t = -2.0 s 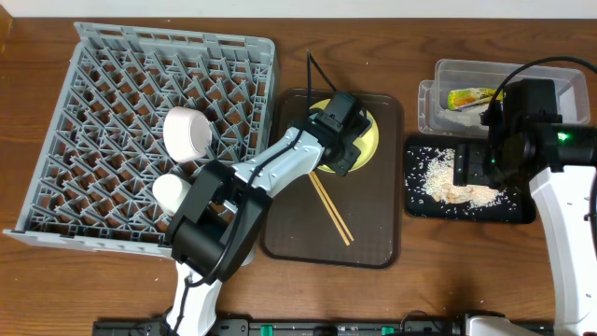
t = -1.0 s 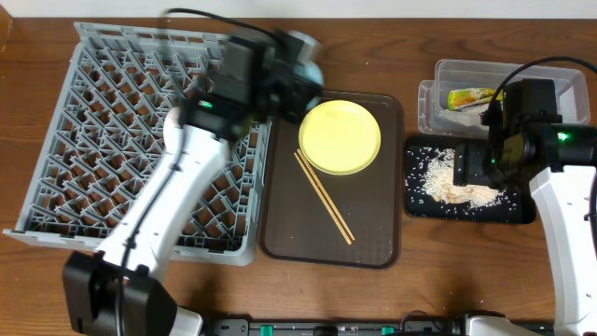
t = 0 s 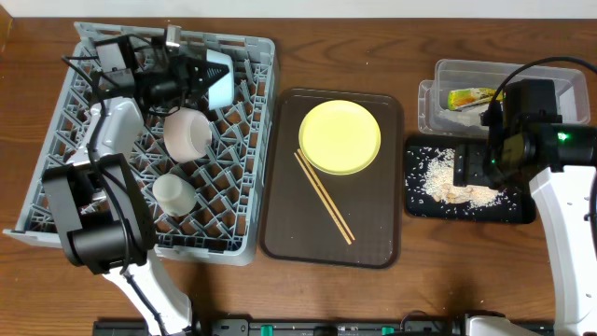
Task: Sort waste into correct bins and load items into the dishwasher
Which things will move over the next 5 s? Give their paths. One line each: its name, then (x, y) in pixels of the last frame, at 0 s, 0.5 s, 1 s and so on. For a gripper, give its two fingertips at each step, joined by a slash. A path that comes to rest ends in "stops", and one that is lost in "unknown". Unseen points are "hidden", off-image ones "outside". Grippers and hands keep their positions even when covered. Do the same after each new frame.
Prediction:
light blue bowl: (220, 79) (228, 72) (230, 72) (228, 77) (215, 89) (207, 83) (215, 88) stops
robot's left gripper: (226, 69)/(226, 69) (225, 60)/(225, 59) (236, 54)/(236, 53) (225, 59)/(225, 57) (199, 72)/(196, 52) (176, 73)/(171, 51) (184, 70)/(182, 49) (168, 87)/(177, 62) (176, 124)/(211, 106) (267, 120)/(308, 122) (339, 149)/(371, 166)

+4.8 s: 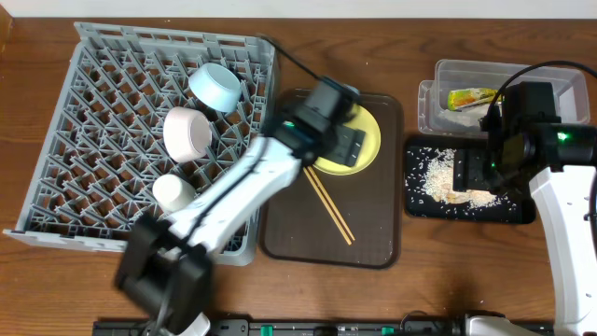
yellow plate: (340, 137) (340, 137) (339, 137) (331, 140) (322, 138) (315, 119) (288, 101) (255, 90) (258, 99) stops
robot's left gripper: (321, 131)/(358, 145) (345, 163)/(373, 182) (350, 169)/(362, 178) (353, 168)/(357, 171) (350, 169)/(350, 169) (359, 137)/(360, 138) (308, 96)/(309, 96) (267, 77)/(268, 77) (266, 83)/(266, 83) (239, 89)/(260, 82) (256, 159)/(285, 148)

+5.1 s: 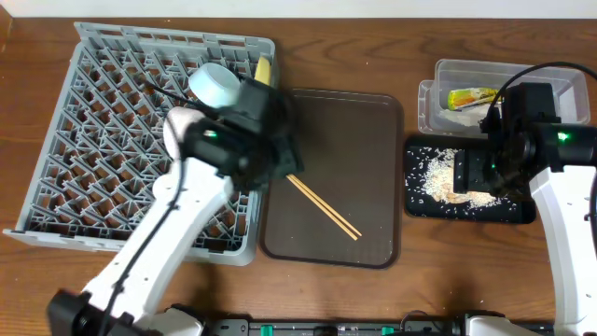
wooden chopstick: (317, 203) (317, 203) (317, 203) (315, 206) (311, 210) (306, 214) (298, 211) (280, 197) (245, 187) (235, 177) (237, 179)
robot's left gripper: (268, 172)/(297, 160) (297, 206)/(319, 193) (297, 214)/(317, 202) (298, 214)/(318, 202) (300, 215)/(312, 208) (304, 214)/(305, 213) (302, 211)/(303, 210) (288, 192)/(289, 192) (242, 183)/(243, 183) (237, 167)/(238, 167) (224, 163)/(248, 166)

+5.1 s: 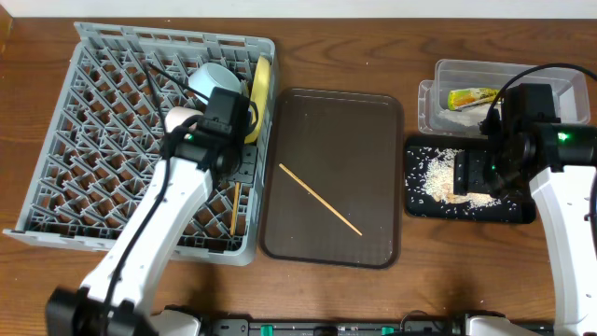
wooden chopstick: (321, 200) (321, 200) (321, 200) (312, 206) (308, 212) (284, 185) (227, 173) (238, 179) stops
robot's left gripper: (225, 162)/(250, 165) (273, 176)/(296, 167) (303, 202)/(322, 190) (306, 206)/(308, 205) (306, 206)/(307, 206) (282, 178)/(283, 179) (226, 161)/(227, 161) (228, 156)/(245, 157) (223, 149)/(260, 151) (227, 179)/(270, 184) (204, 201)/(250, 208)
robot's right gripper: (457, 183)/(502, 188) (457, 183)/(502, 188) (457, 183)/(502, 188) (457, 183)/(502, 188) (457, 183)/(502, 188) (457, 184)/(502, 189) (457, 184)/(502, 189) (456, 183)/(502, 189) (427, 136)/(469, 140) (401, 145)/(447, 142) (425, 177)/(476, 177)

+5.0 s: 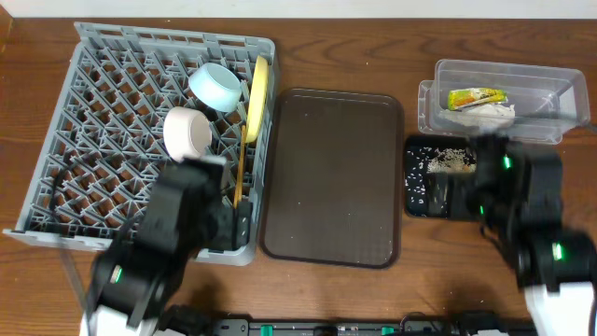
robot's left gripper: (204, 201)/(250, 208) (181, 218)/(231, 227) (182, 219)/(231, 229) (182, 220)/(231, 229) (182, 220)/(231, 229) (182, 220)/(231, 229) (181, 220)/(231, 229) (168, 211)/(216, 208) (168, 188)/(212, 184) (173, 192)/(216, 189) (173, 192)/(216, 189)
robot's right gripper: (425, 177)/(476, 177) (443, 229)/(498, 231) (443, 232)/(497, 234) (441, 196)/(496, 192) (440, 185)/(493, 183) (434, 191)/(486, 190) stops

